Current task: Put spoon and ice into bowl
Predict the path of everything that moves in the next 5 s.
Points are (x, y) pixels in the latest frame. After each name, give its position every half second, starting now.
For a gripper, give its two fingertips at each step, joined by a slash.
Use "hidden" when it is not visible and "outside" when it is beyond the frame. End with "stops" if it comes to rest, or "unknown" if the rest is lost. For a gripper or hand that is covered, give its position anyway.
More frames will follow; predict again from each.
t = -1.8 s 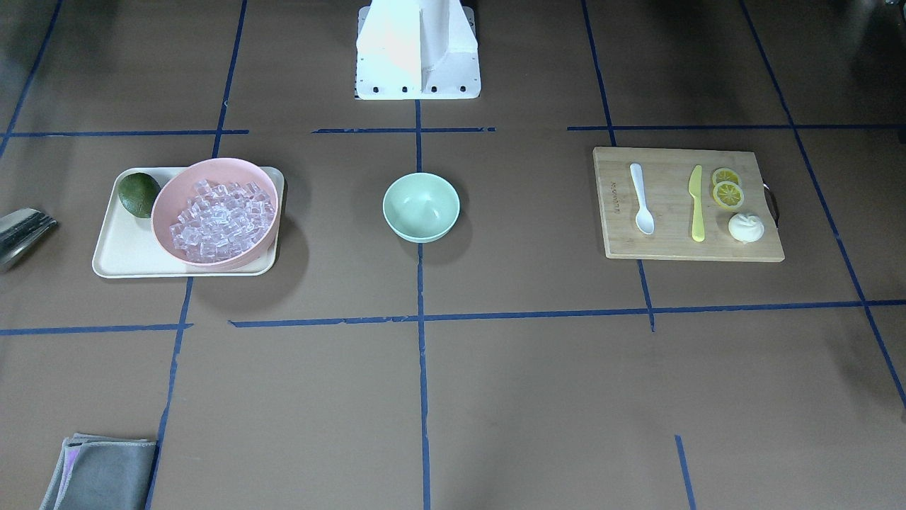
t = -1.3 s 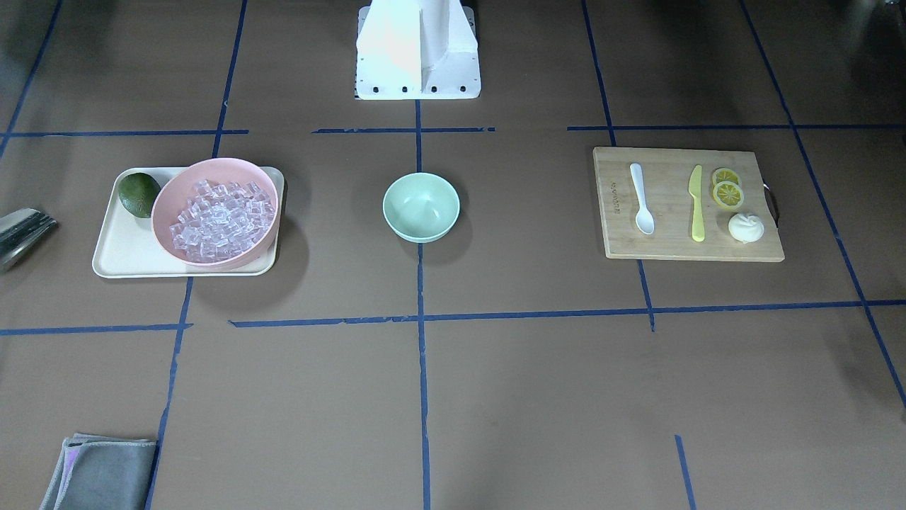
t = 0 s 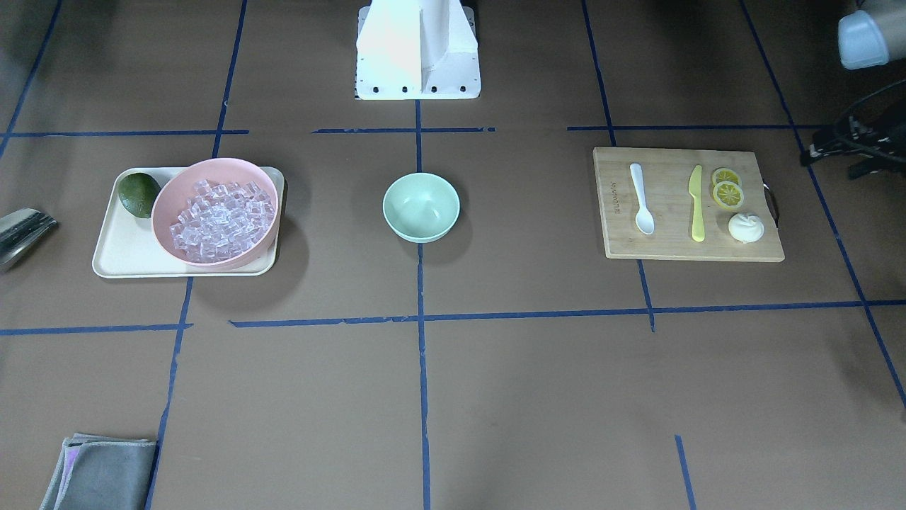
white plastic spoon: (641, 200) (641, 200) (641, 200) (641, 200) (641, 200) (640, 200) (582, 198) (496, 197) (441, 195) (431, 195) (428, 195)
robot's left gripper: (854, 172)/(810, 161) (747, 193)/(699, 186) (681, 195)/(635, 190) (656, 194)/(616, 191) (650, 198)/(620, 196) (641, 198)/(633, 198) (618, 197)/(611, 196) (506, 193)/(498, 192) (438, 188)/(430, 186) (433, 180)/(418, 178) (466, 177)/(422, 170)

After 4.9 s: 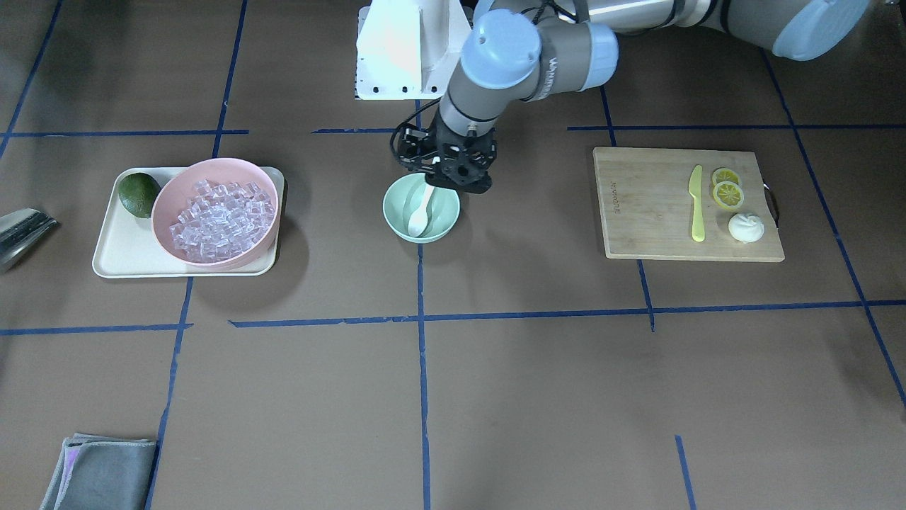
clear ice cube: (228, 215) (228, 215) (228, 215) (228, 215) (228, 215) (229, 214) (234, 209) (303, 197) (352, 202) (390, 214) (420, 224)
robot's left gripper: (452, 177)/(411, 169) (525, 171)/(481, 164) (562, 161)/(519, 153) (565, 161)/(522, 153) (566, 163)/(523, 155) (566, 162)/(523, 155) (566, 161)/(523, 152) (576, 158)/(531, 149) (579, 158)/(533, 150) (580, 158)/(534, 149) (605, 160)/(559, 153)
robot's right gripper: outside (80, 187)/(27, 191) (220, 217)/(169, 214) (245, 224)/(196, 221) (245, 226)/(200, 222) (238, 227)/(211, 225) (241, 218)/(230, 218) (327, 203)/(315, 203) (397, 208)/(385, 207) (416, 208)/(402, 208) (410, 195)/(364, 195)

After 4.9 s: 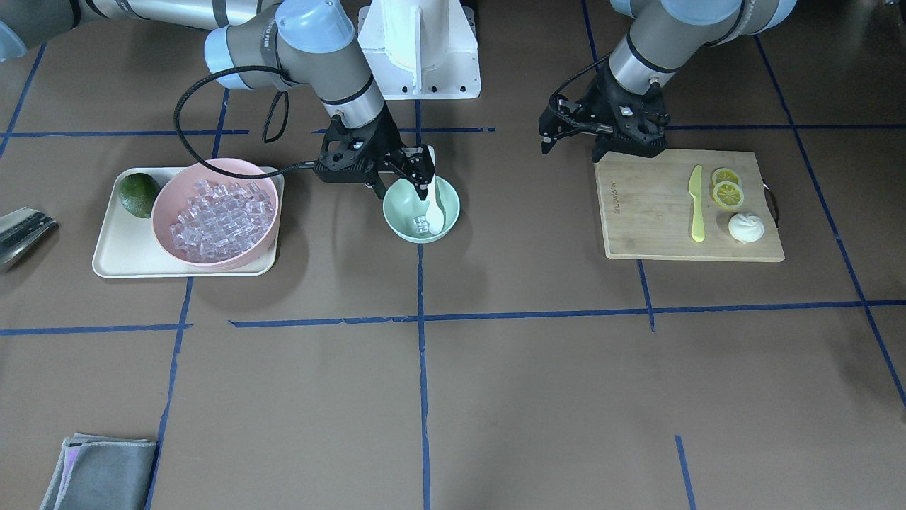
robot's left gripper: (597, 160)/(550, 153) (666, 165)/(618, 155) (766, 174)/(715, 161) (876, 182)/(821, 167) outside/(893, 171) outside/(894, 173) outside/(894, 174) outside/(894, 169) outside/(891, 167) stops
robot's right gripper: (421, 198)/(378, 198) (279, 191)/(231, 192) (77, 174)/(23, 183) outside outside outside stops

